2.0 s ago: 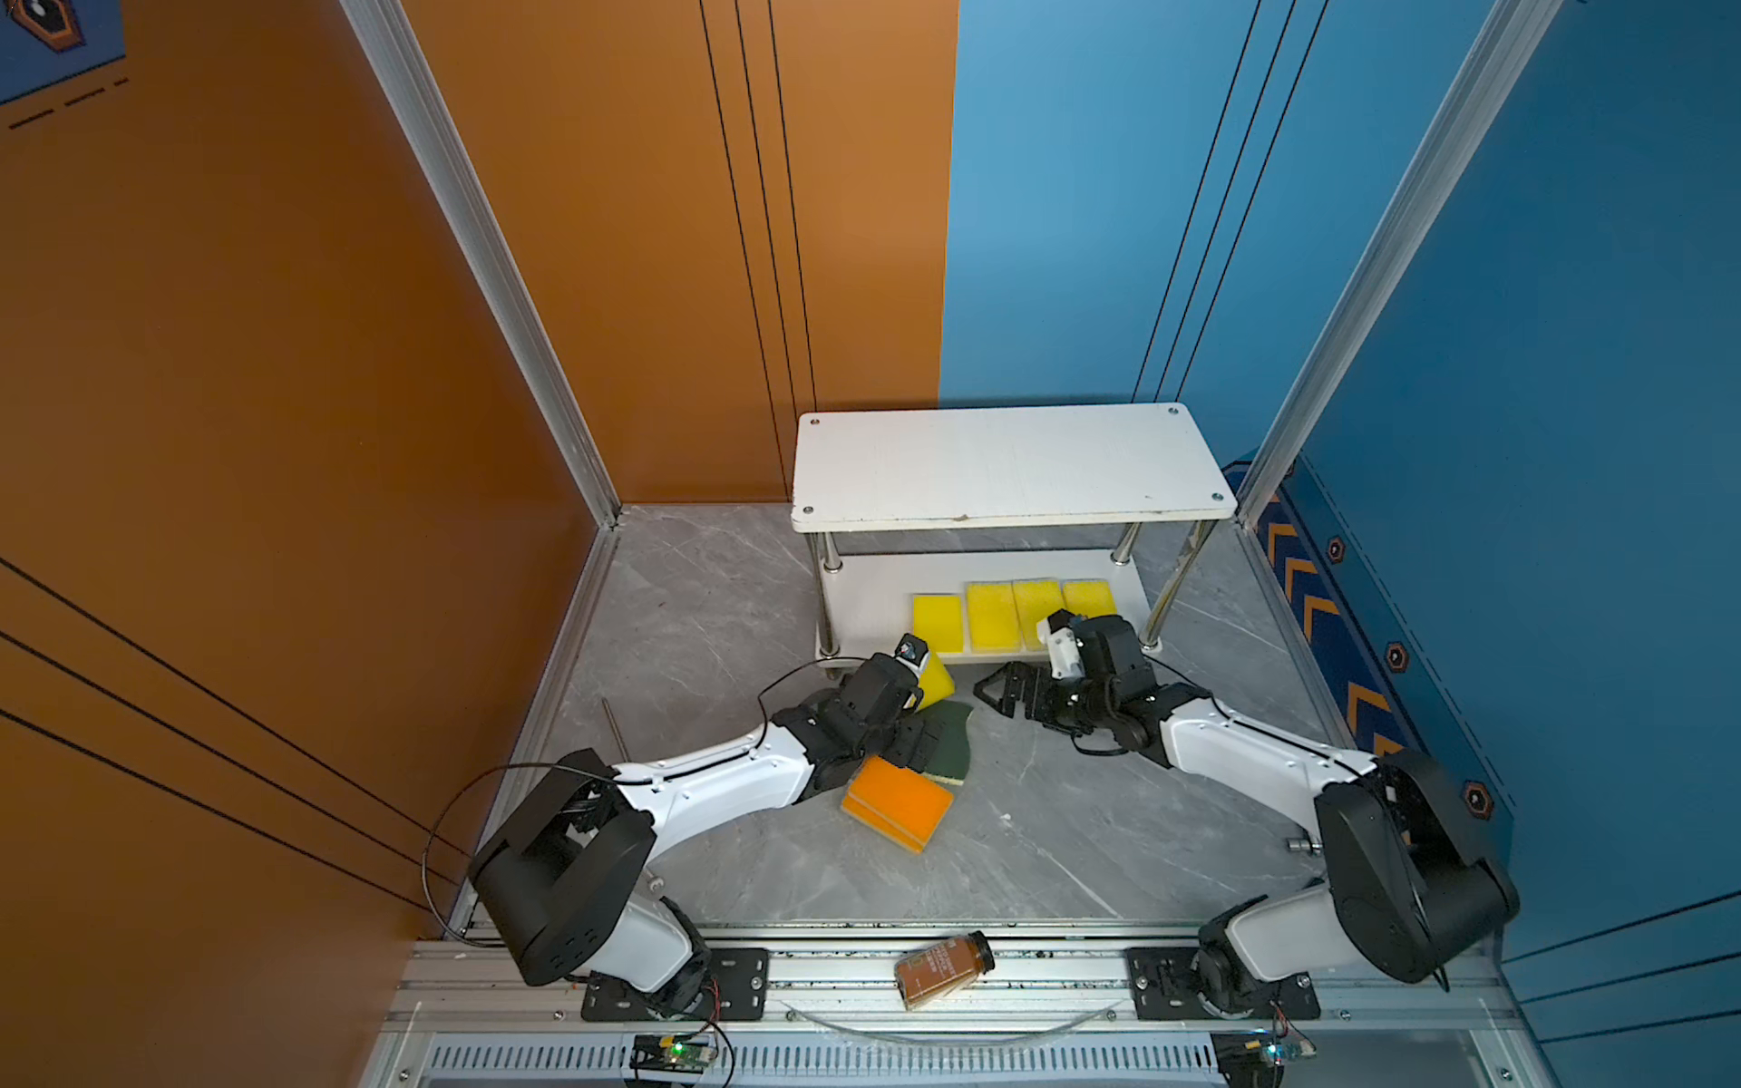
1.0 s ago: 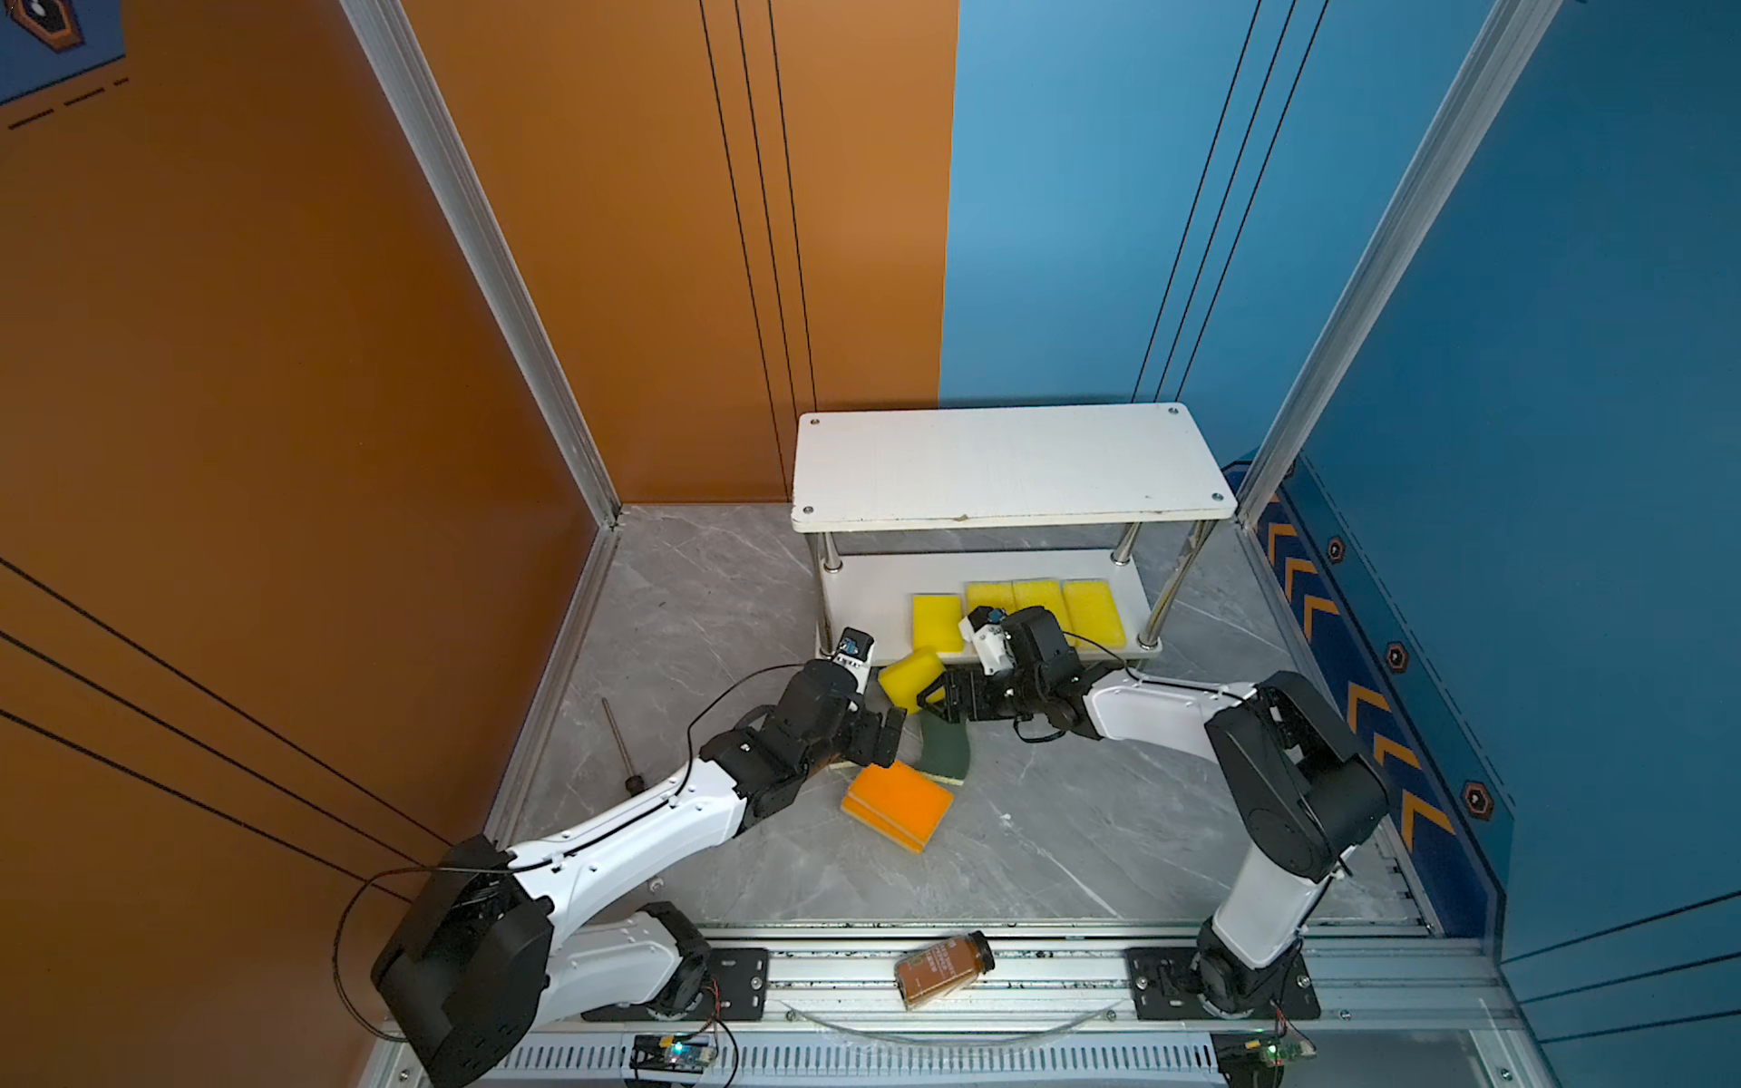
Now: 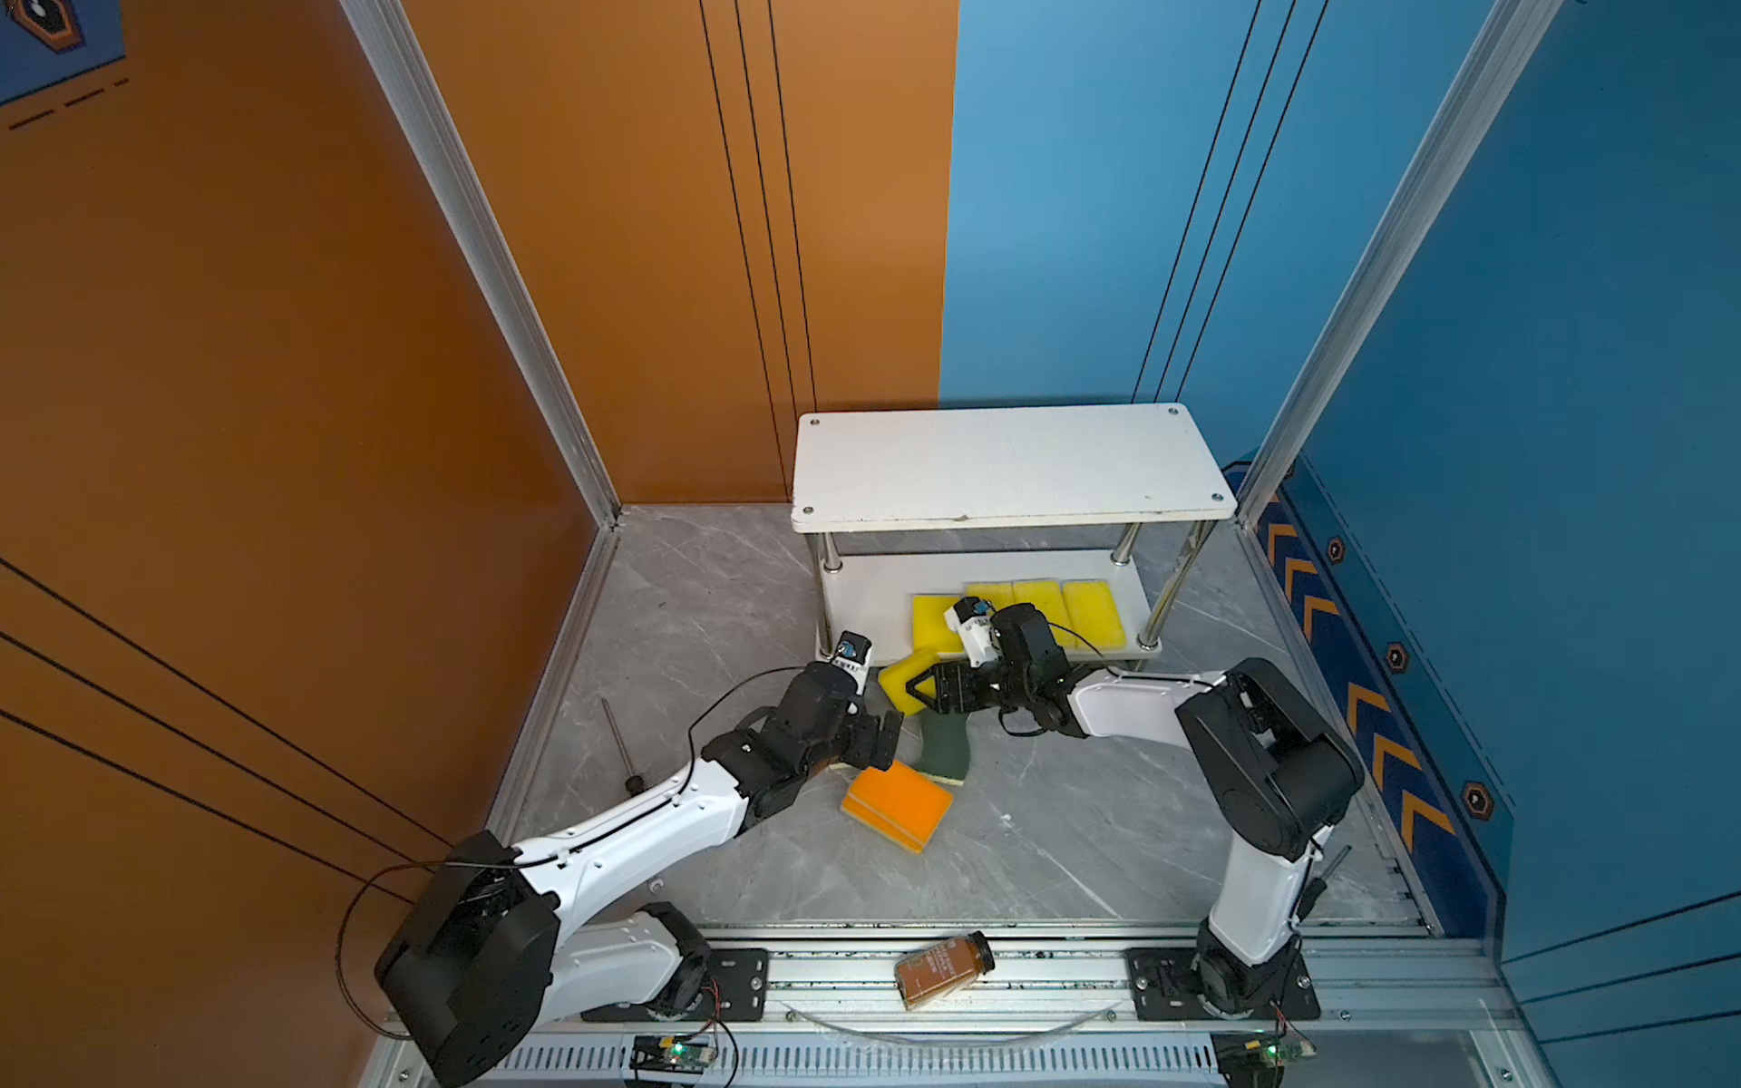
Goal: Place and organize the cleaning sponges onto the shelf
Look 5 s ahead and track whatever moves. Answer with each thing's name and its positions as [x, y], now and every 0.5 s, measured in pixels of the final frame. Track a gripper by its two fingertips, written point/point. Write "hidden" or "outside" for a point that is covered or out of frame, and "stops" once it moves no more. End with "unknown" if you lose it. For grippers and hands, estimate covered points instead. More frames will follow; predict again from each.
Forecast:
robot's left gripper: [837, 694]/[900, 717] [837, 695]/[900, 718] [837, 695]/[900, 718] [837, 695]/[900, 718] [837, 695]/[900, 719] [828, 697]/[890, 728] [852, 698]/[907, 747] [871, 684]/[921, 739] [878, 677]/[926, 735] stops

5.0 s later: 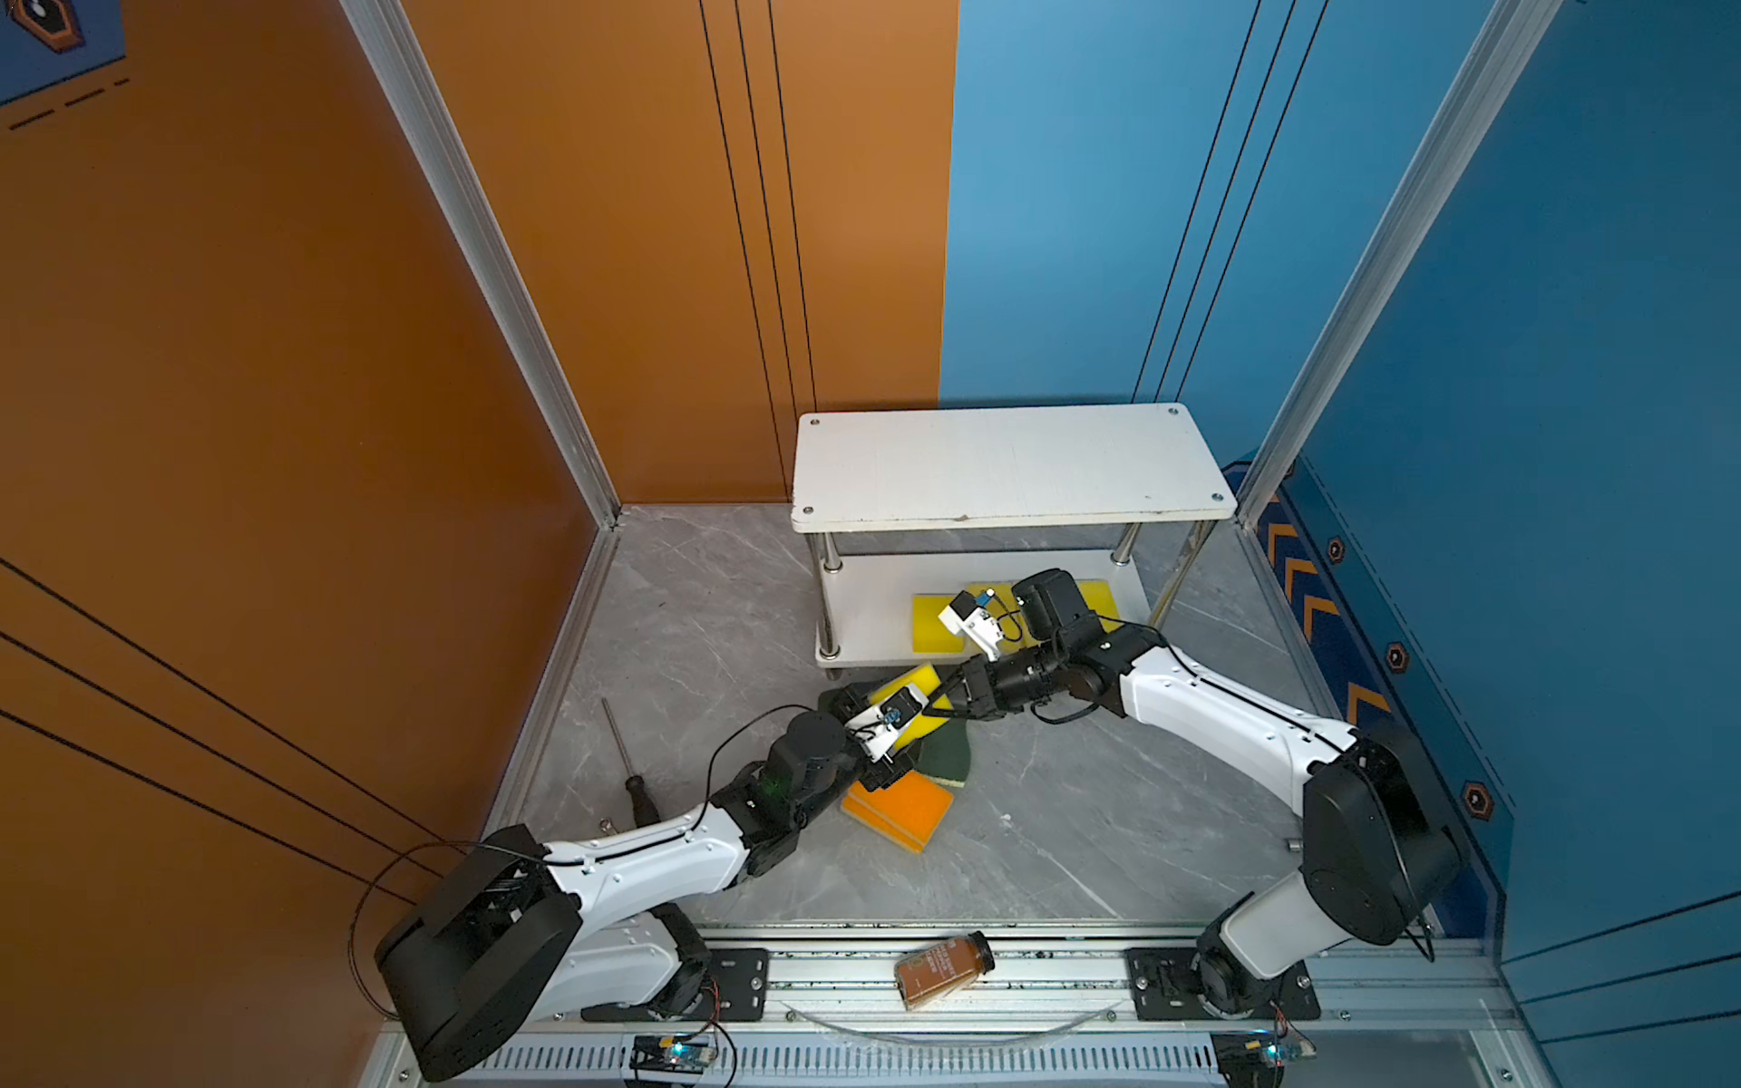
yellow sponge: [909, 707] [911, 704] [908, 693] [904, 663] [904, 638] [894, 633] [887, 629] stops
robot's left gripper: [887, 681]/[924, 726] [892, 687]/[921, 723] [888, 685]/[916, 714] [881, 665]/[912, 686] [880, 647]/[914, 658] [874, 638]/[908, 643] stops
robot's right gripper: [924, 710]/[928, 710] [921, 709]/[928, 709] [924, 701]/[936, 701] [961, 672]/[975, 673] [973, 670]/[988, 672] stops

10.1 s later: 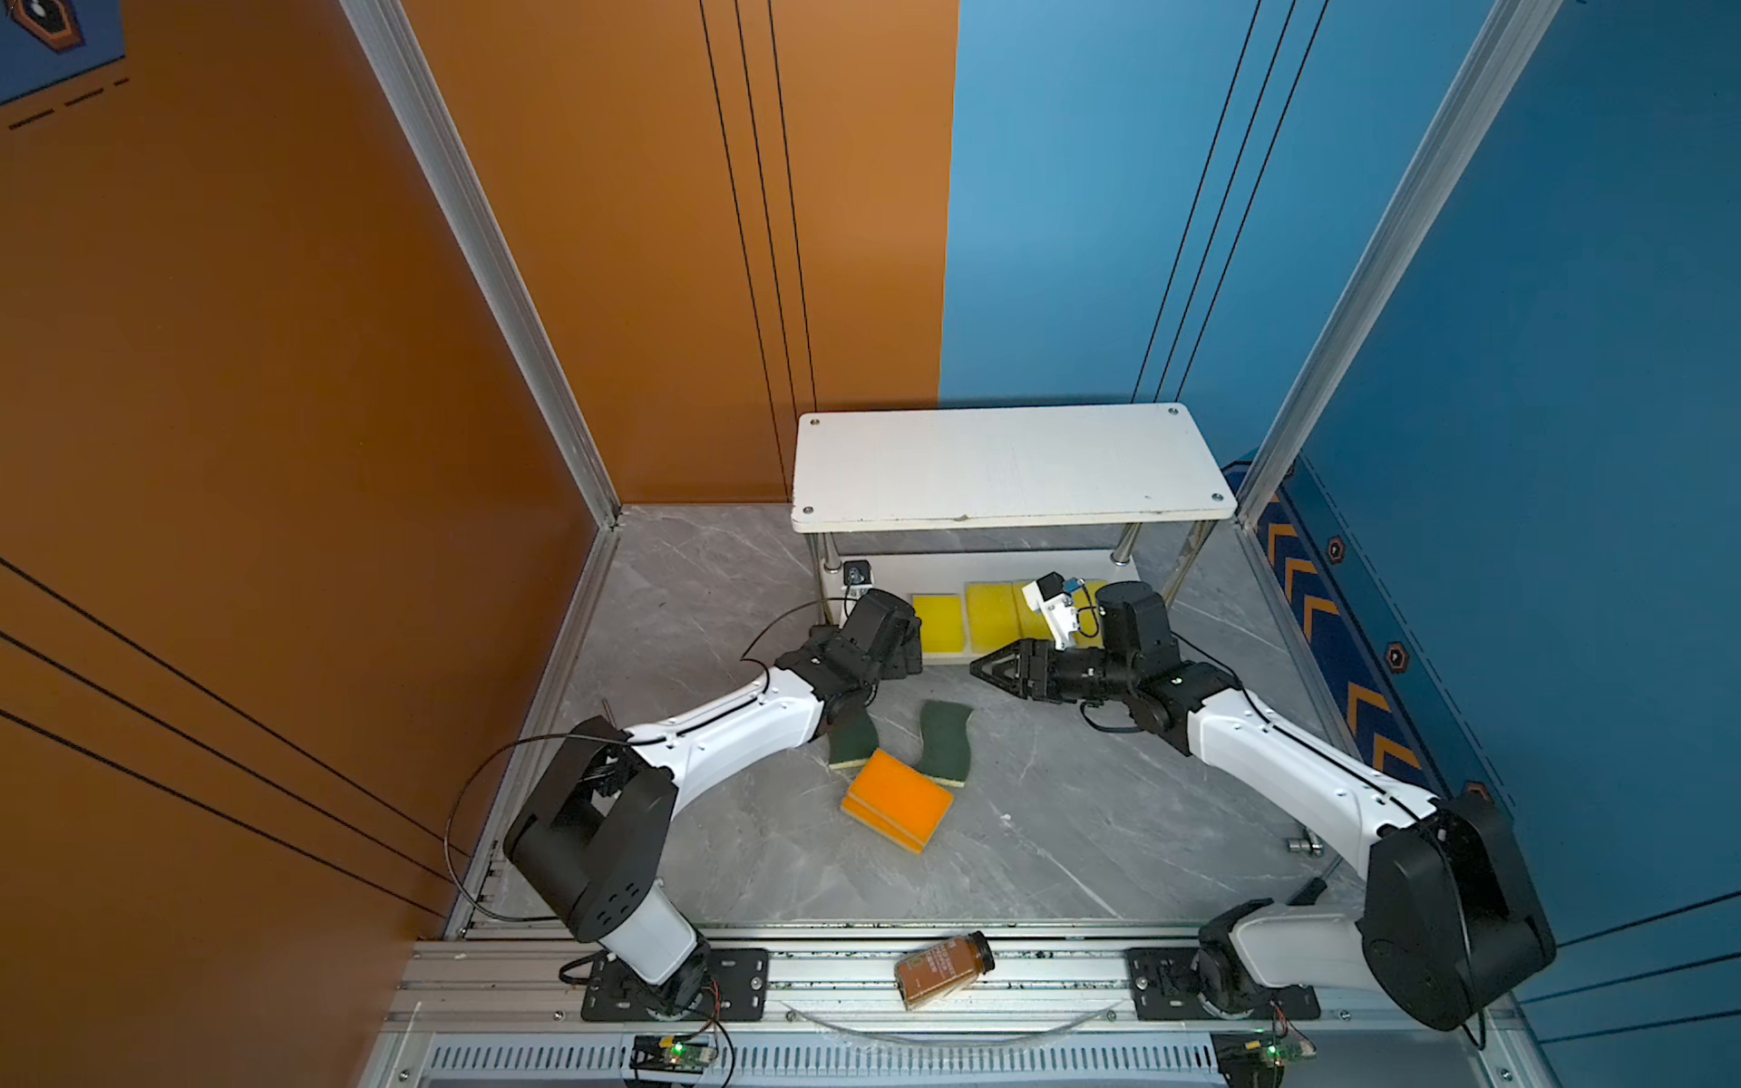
robot's left gripper: [843, 634]/[908, 631] [854, 668]/[920, 664] [876, 692]/[939, 689] [884, 677]/[946, 673] [887, 667]/[948, 663] [894, 652]/[955, 648] [889, 654]/[950, 650] [874, 654]/[935, 649] [865, 651]/[927, 645] [865, 651]/[928, 648] [844, 681]/[910, 682]
robot's right gripper: [974, 668]/[993, 672] [974, 668]/[992, 673] [974, 669]/[993, 673] [974, 670]/[993, 674] [974, 669]/[993, 674] [975, 669]/[993, 673] [975, 667]/[994, 672] [975, 667]/[994, 672] [975, 667]/[994, 672] [973, 670]/[993, 674] [928, 712]/[959, 709]

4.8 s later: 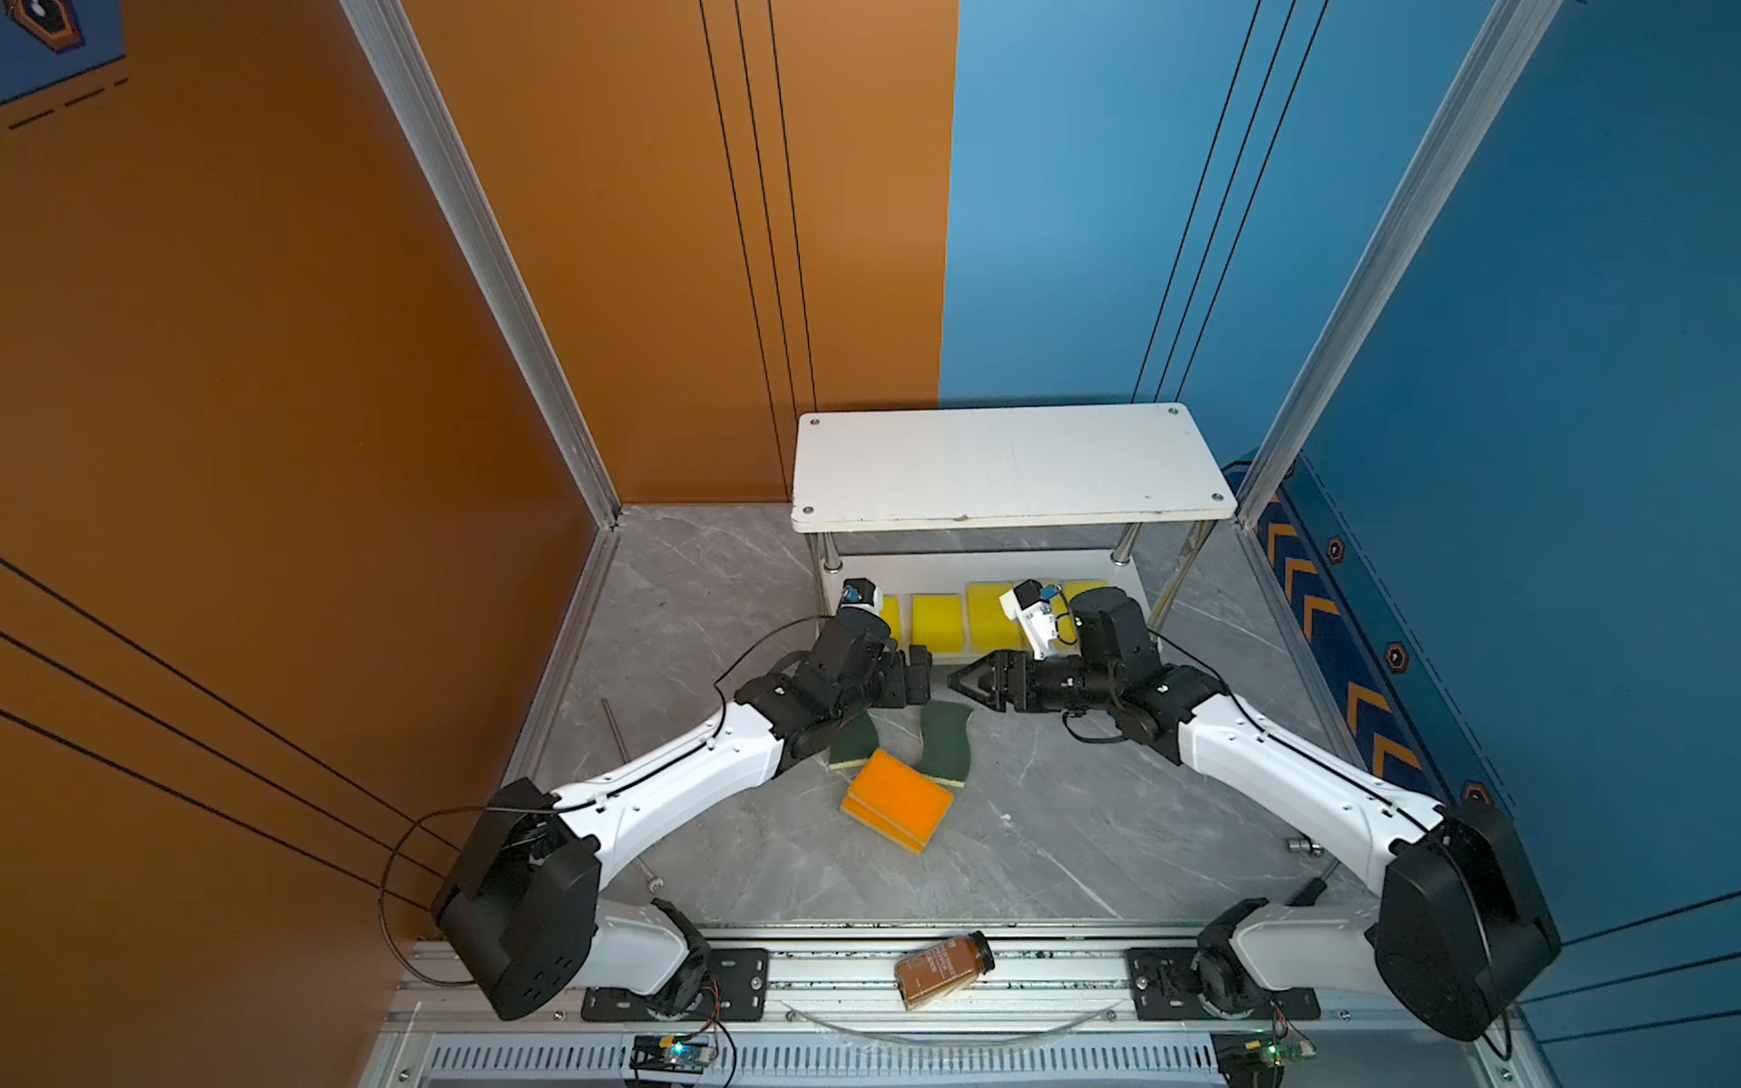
orange sponge: [898, 800] [898, 800] [898, 800] [898, 800] [898, 800] [901, 784] [904, 764] [908, 744] [1010, 636] [1137, 506] [1168, 437]
robot's left gripper: [864, 658]/[929, 659] [797, 722]/[865, 717] [766, 732]/[834, 720] [757, 741]/[823, 726] [756, 742]/[823, 727] [759, 742]/[825, 727] [762, 739]/[828, 724] [762, 740]/[827, 724] [762, 736]/[828, 721] [762, 730]/[827, 714] [761, 716]/[826, 701]
robot's right gripper: [951, 682]/[978, 684] [919, 755]/[958, 740] [897, 813]/[936, 769] [896, 836]/[928, 784] [899, 832]/[928, 783] [903, 825]/[928, 784] [907, 812]/[925, 784] [912, 782]/[930, 757] [988, 662]/[1010, 645] [1127, 532]/[1157, 525] [1157, 457]/[1190, 456]

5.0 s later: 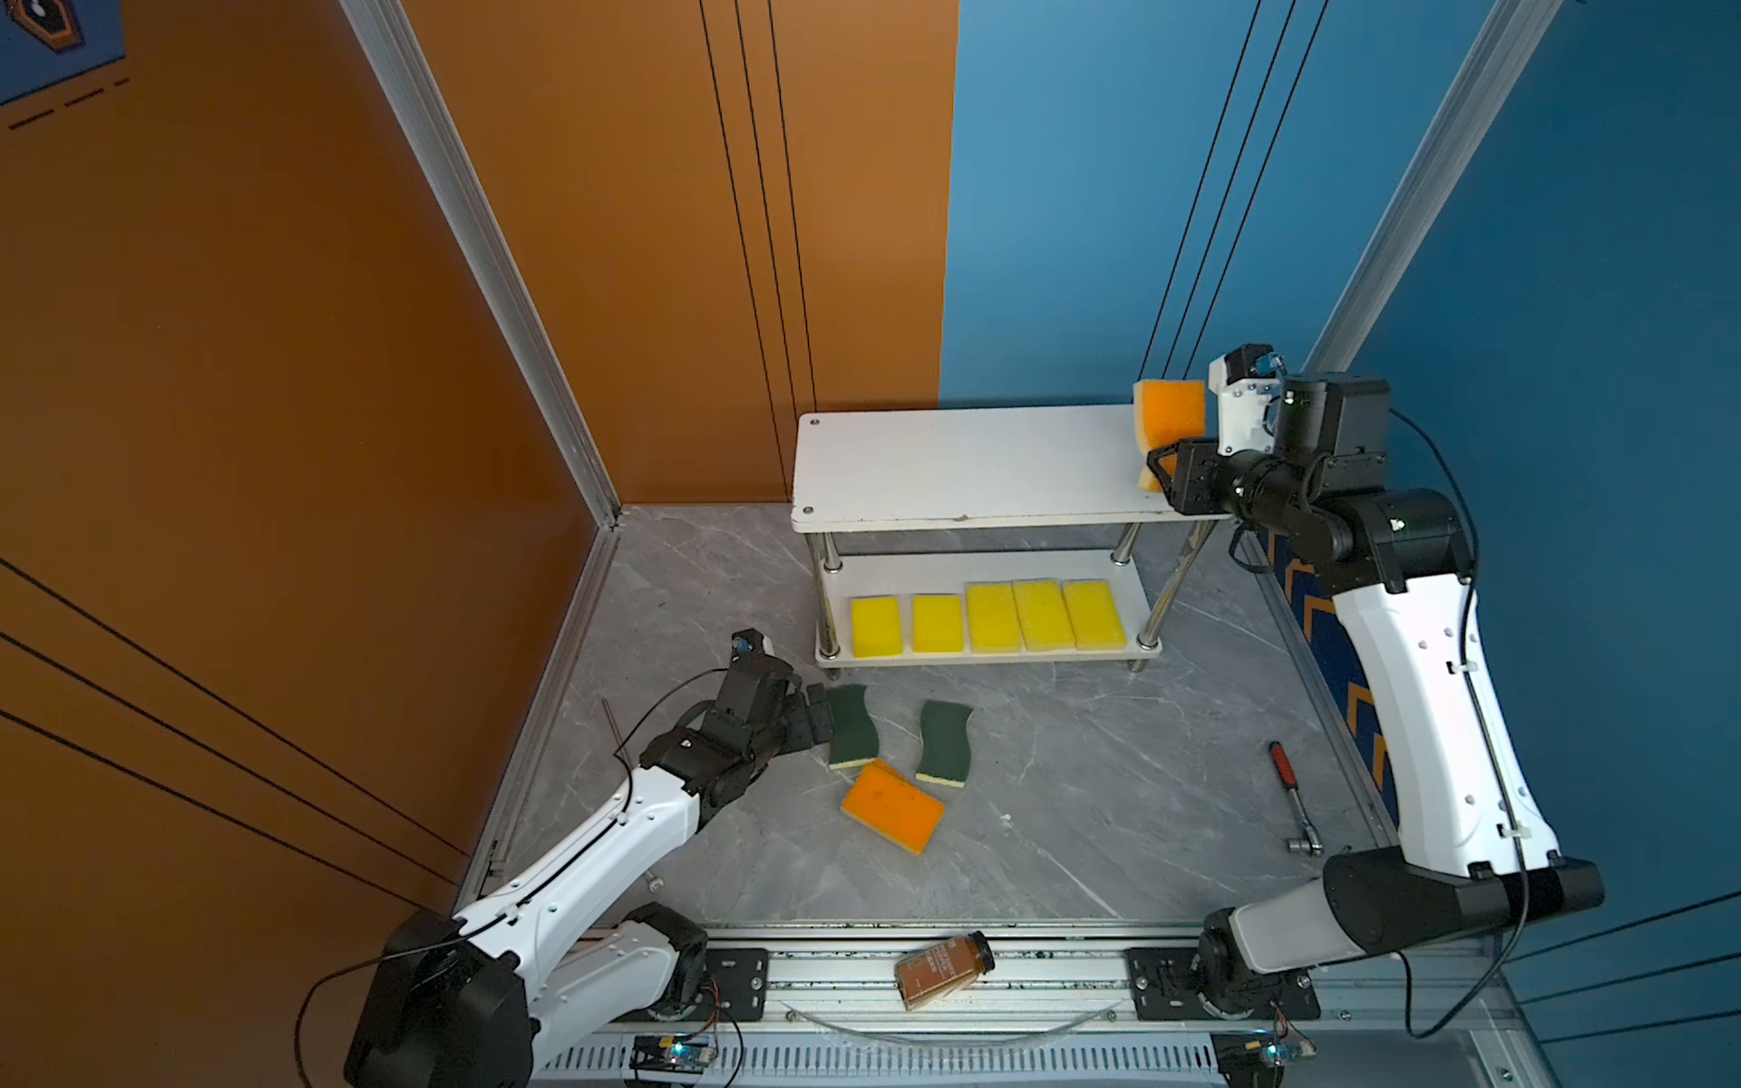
orange sponge: [1170, 432] [1162, 443] [1152, 443] [1146, 441] [1144, 442] [1146, 443] [1155, 443] [1149, 453] stops
robot's right gripper: [1155, 458]/[1188, 457] [1145, 466]/[1179, 466] [1131, 466]/[1172, 465] stops

